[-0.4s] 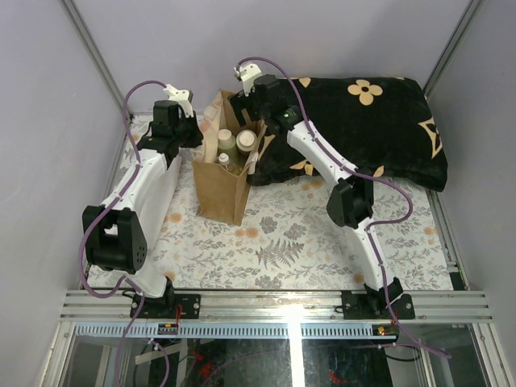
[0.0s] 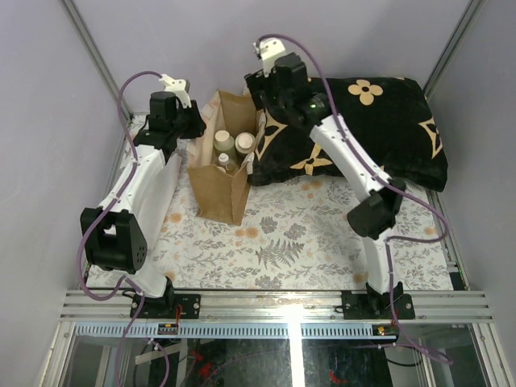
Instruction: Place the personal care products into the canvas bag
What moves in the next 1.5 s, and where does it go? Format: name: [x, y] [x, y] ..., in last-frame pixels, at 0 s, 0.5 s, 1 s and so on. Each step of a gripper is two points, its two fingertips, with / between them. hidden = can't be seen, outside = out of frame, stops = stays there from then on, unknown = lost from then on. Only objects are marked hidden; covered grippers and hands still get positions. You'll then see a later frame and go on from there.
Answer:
robot's left gripper: [197, 125]/[204, 125] [178, 117]/[206, 115] [155, 115]/[187, 111] [155, 136]/[187, 131]
robot's right gripper: [257, 93]/[284, 79] [286, 110]/[316, 99] [338, 149]/[370, 148] [352, 185]/[382, 187]

